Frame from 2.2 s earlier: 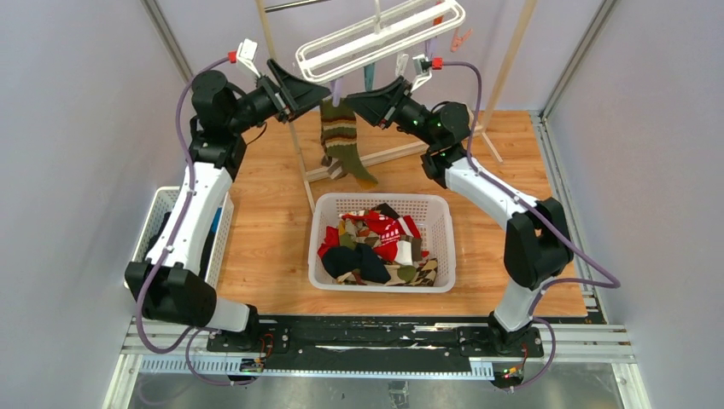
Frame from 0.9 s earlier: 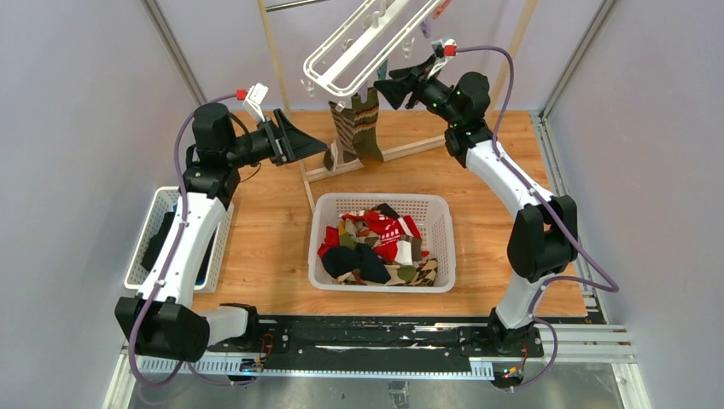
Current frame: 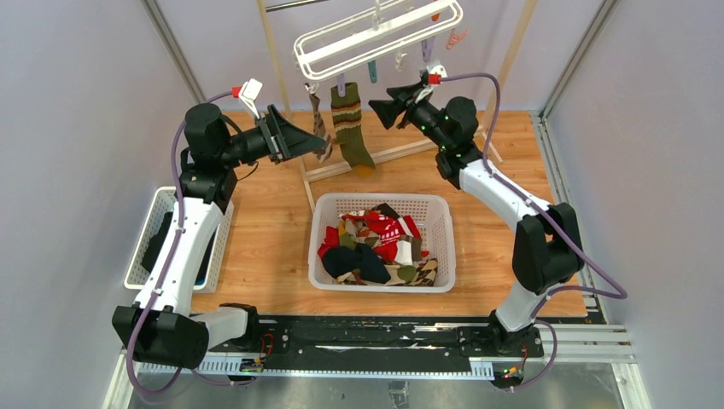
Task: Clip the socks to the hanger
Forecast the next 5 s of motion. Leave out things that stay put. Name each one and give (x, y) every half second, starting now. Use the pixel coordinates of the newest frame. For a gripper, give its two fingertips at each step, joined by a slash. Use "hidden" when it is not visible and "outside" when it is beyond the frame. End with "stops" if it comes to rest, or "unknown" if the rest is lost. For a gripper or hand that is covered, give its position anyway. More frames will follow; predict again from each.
olive green striped sock: (351, 128) (344, 124) (338, 120) (338, 123) (342, 127) (345, 131) (350, 135) (353, 136) (354, 137) (353, 128) (349, 126)
brown striped sock: (320, 129) (317, 121) (315, 113) (314, 120) (317, 122) (320, 129) (325, 134) (329, 138) (330, 142) (329, 131) (325, 129)
robot's left gripper: (318, 145)/(325, 140) (317, 139)/(324, 134) (313, 139)/(323, 133) (312, 138)/(322, 131) (311, 137)/(321, 130) (311, 137)/(321, 130) (311, 134)/(320, 127) stops
robot's right gripper: (371, 100)/(386, 89) (395, 98)/(409, 93) (388, 83)/(392, 79) (376, 75)/(377, 72) (372, 71)/(368, 68) (372, 74)/(366, 73) (371, 76)/(364, 75) (374, 73)/(369, 73) (376, 76)/(374, 74) (363, 81)/(363, 79) (359, 79)/(359, 77)

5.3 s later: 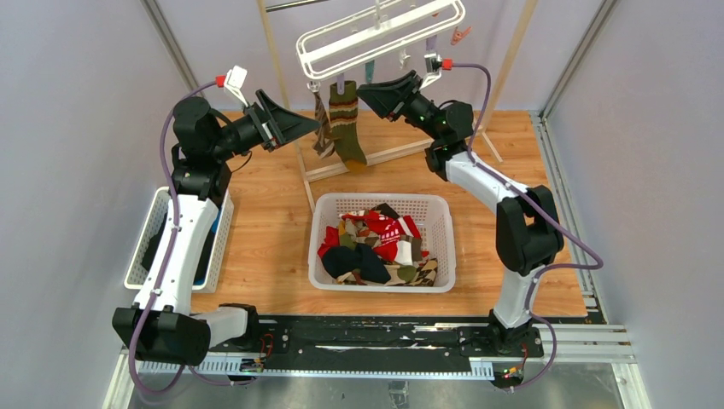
robot's right gripper: (357, 89)/(359, 86) (368, 95)/(380, 86) (361, 84)/(375, 74) (359, 83)/(363, 80) (356, 88)/(362, 84) (362, 87)/(372, 80) (363, 83)/(373, 76) (366, 76)/(366, 75) (360, 81)/(361, 81) (361, 88)/(377, 76) (365, 85)/(379, 75)

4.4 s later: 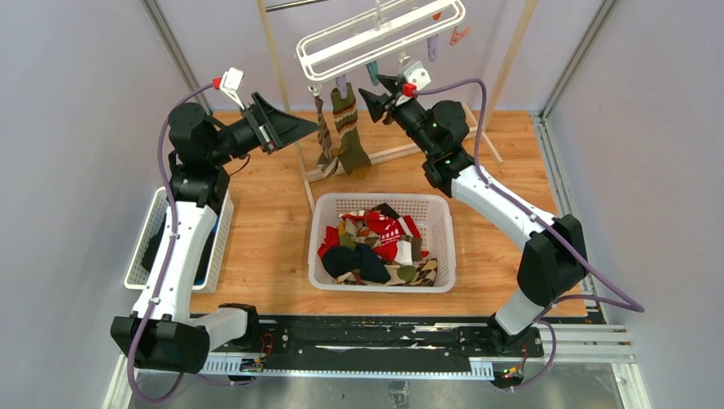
white clip hanger: (381, 40) (379, 40) (380, 40) (379, 40) (371, 45) (366, 47) (372, 44) stops
olive green striped sock: (350, 132) (345, 131) (346, 133) (341, 130) (328, 129) (328, 136) (327, 142) (331, 133) (326, 143) (330, 133) (327, 140)
brown striped sock: (326, 139) (321, 137) (323, 138) (317, 137) (305, 135) (300, 134) (302, 143) (305, 130) (302, 138) (305, 130) (303, 137)
robot's left gripper: (308, 129)/(316, 123) (308, 131)/(316, 126) (308, 130)/(315, 126) (307, 130)/(315, 125) (308, 128)/(318, 126) (321, 105)/(336, 104) (336, 85)/(353, 85) (346, 81)/(360, 80) (343, 94)/(357, 90) (344, 82)/(358, 75) (346, 80)/(356, 74)
robot's right gripper: (361, 87)/(376, 75) (363, 86)/(377, 76) (368, 79)/(379, 71) (369, 76)/(373, 73) (356, 81)/(360, 78) (348, 86)/(352, 83) (349, 90)/(353, 87) stops

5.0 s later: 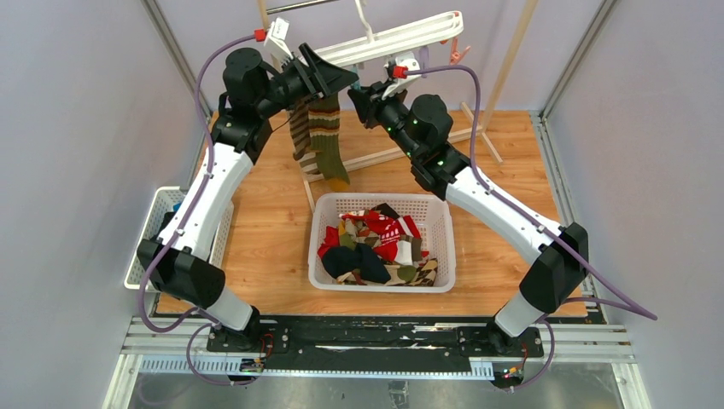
red and white sock: (379, 226) (379, 226) (379, 226) (379, 226) (379, 226) (379, 226) (379, 226) (379, 227) (381, 229) (395, 238) (415, 250)
robot's right gripper: (347, 91)/(351, 89) (346, 91)/(350, 89) (339, 92)/(343, 90) (334, 98)/(346, 91) (343, 119)/(370, 102) (376, 163)/(403, 152) (379, 203)/(397, 196) (383, 235)/(398, 231) (388, 218)/(389, 218) (389, 217)/(389, 216) (415, 240)/(426, 234)

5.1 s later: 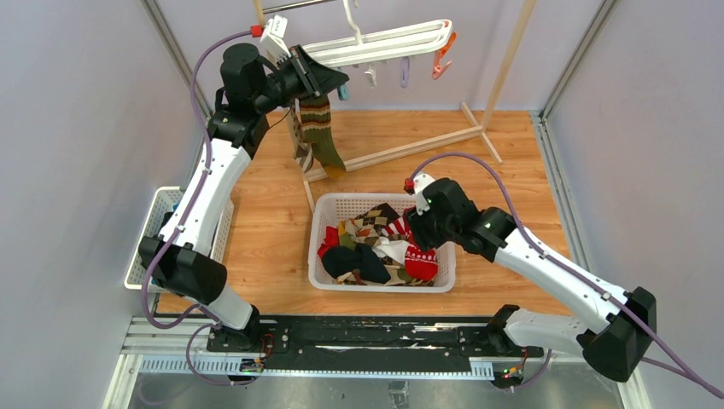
red and white sock: (420, 253) (420, 250) (419, 250) (416, 249) (410, 242) (404, 235) (392, 225) (358, 204) (343, 189) (346, 169) (350, 150)
robot's right gripper: (414, 238)/(426, 229) (407, 216)/(421, 209) (397, 211)/(411, 208) (399, 208)/(409, 208) (407, 210)/(413, 210) (409, 204)/(409, 204) (376, 188)/(376, 188) (349, 177)/(349, 176) (348, 160)/(348, 160) (347, 130)/(347, 130) (348, 122)/(348, 122)

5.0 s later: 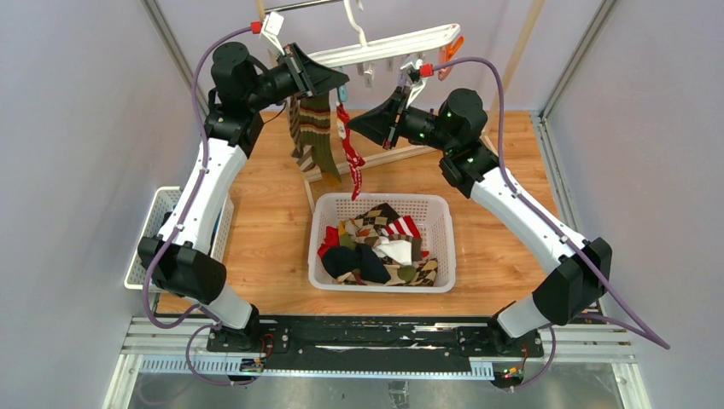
red and white sock: (350, 150) (350, 144) (351, 138) (353, 140) (355, 144) (349, 154) (331, 154) (341, 155) (344, 147) (349, 142) (349, 138)
robot's right gripper: (348, 122)/(348, 122) (350, 113)/(350, 113) (352, 102)/(352, 102) (353, 105)/(353, 105) (352, 109)/(352, 109) (348, 123)/(349, 122) (333, 126)/(333, 126) (342, 113)/(342, 113) (346, 109)/(346, 109) stops

